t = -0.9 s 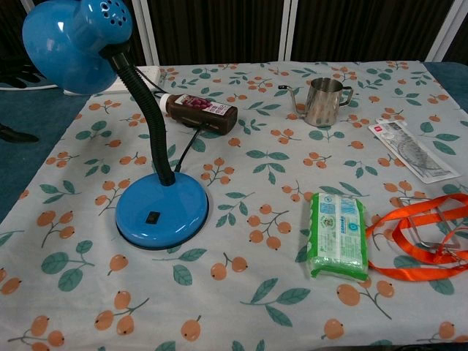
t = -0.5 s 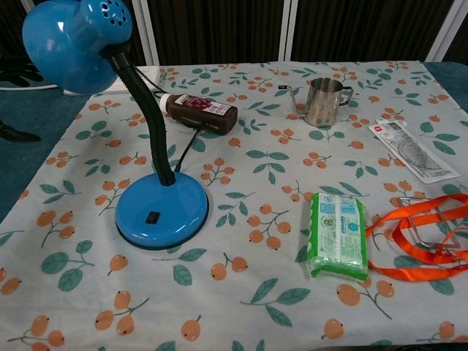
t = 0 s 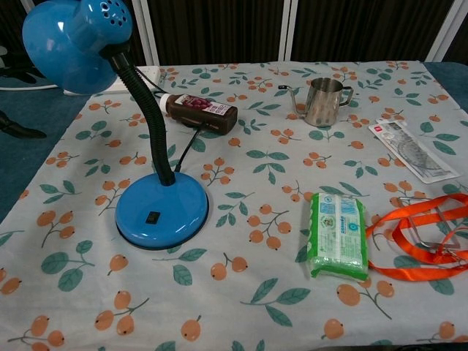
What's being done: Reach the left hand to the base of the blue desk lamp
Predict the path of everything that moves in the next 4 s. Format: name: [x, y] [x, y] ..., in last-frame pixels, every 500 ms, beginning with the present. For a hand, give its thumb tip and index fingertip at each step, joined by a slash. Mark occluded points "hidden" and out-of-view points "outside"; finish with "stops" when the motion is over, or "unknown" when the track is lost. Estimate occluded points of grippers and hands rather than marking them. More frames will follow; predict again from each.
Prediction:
black and silver robot hand: [46, 135]/[50, 79] [30, 149]/[56, 84] [6, 205]/[55, 148] [45, 221]/[103, 171] [77, 236]/[136, 188] [88, 245]/[145, 201] [97, 250]/[151, 213] [102, 253]/[155, 218] [101, 258]/[155, 220]

